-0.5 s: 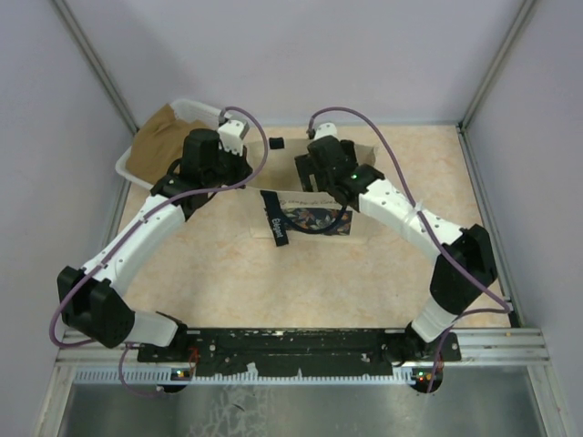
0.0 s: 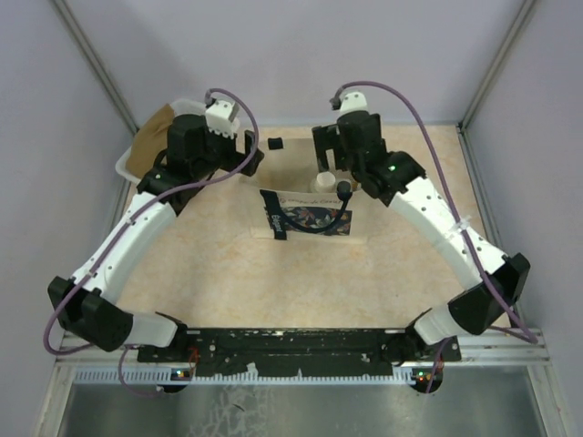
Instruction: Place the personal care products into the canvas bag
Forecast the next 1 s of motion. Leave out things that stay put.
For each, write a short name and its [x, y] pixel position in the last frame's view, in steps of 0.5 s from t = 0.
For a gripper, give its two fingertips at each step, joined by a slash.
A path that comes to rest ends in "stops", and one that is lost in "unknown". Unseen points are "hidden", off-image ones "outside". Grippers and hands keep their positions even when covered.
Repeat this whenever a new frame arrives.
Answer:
robot's left gripper: [233, 144]/[263, 155] [186, 126]/[218, 129] [191, 154]/[221, 152]
robot's right gripper: [325, 153]/[361, 145] [410, 129]/[446, 134] [409, 171]/[442, 178]

